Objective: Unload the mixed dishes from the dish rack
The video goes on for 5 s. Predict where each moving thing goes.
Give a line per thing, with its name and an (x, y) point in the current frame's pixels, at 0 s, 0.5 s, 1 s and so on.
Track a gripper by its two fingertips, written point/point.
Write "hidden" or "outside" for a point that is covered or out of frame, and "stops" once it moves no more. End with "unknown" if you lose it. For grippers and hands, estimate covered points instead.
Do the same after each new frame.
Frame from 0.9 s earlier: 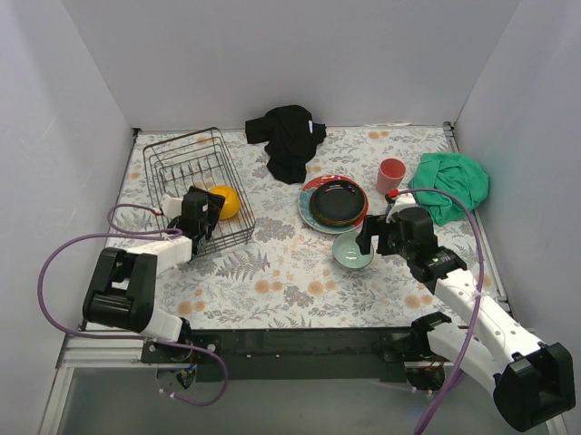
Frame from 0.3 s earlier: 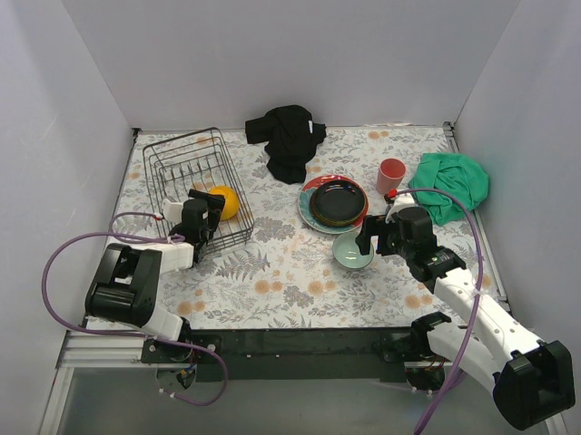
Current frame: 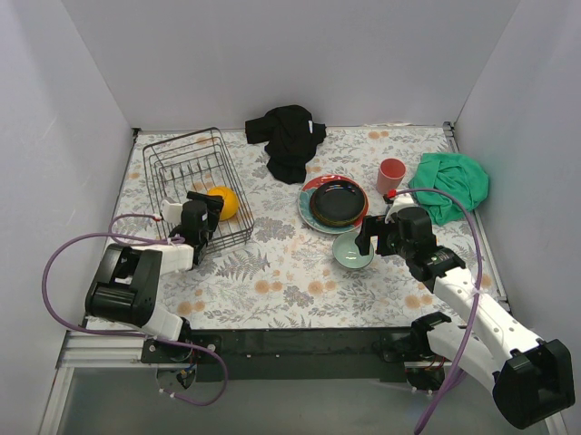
orange bowl: (222, 203) (222, 204) (218, 202) (214, 193) (240, 192) (275, 203) (291, 233) (304, 263) (308, 276) (311, 280) (318, 273)
robot's left gripper: (211, 218)/(219, 197) (208, 215)/(216, 197) (204, 215)/(213, 197) (194, 200)/(207, 184) (197, 183)/(219, 176) (249, 189)/(272, 199) (281, 217)/(297, 238) (299, 249)/(305, 274) (308, 266)/(309, 290) (311, 273)/(310, 297) (309, 270)/(309, 299)
robot's right gripper: (356, 239)/(383, 235) (356, 240)/(383, 236) (356, 240)/(383, 236) (356, 240)/(382, 236) (352, 241)/(377, 236) (350, 239)/(375, 234) (340, 240)/(361, 230) (328, 248)/(339, 231) (316, 273)/(319, 252) (312, 294)/(312, 281) (314, 289)/(314, 289)

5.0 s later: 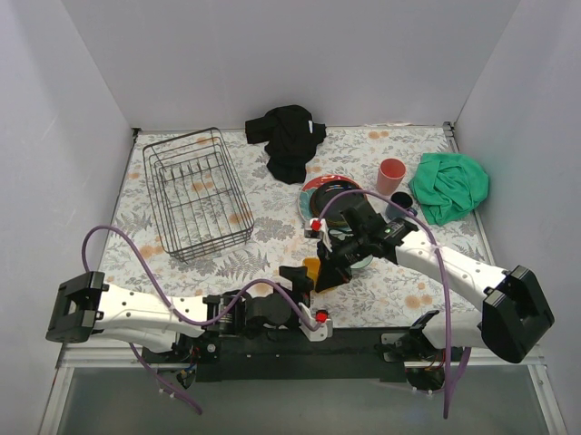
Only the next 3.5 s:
orange bowl: (317, 275) (336, 251) (348, 248) (353, 249) stops
robot's left gripper: (307, 268)/(307, 300) (274, 234)/(296, 264) (231, 208)/(264, 216) (211, 201)/(245, 200) (200, 203)/(233, 197) (167, 204)/(200, 190) (109, 219)/(142, 199) (109, 232)/(138, 212)
robot's right gripper: (314, 288)/(314, 287) (325, 262)/(325, 262) (337, 255)/(337, 255) (334, 256)/(341, 250) (331, 242)/(348, 232) (387, 195)/(421, 198) (434, 208)/(472, 217) (442, 222)/(480, 233)

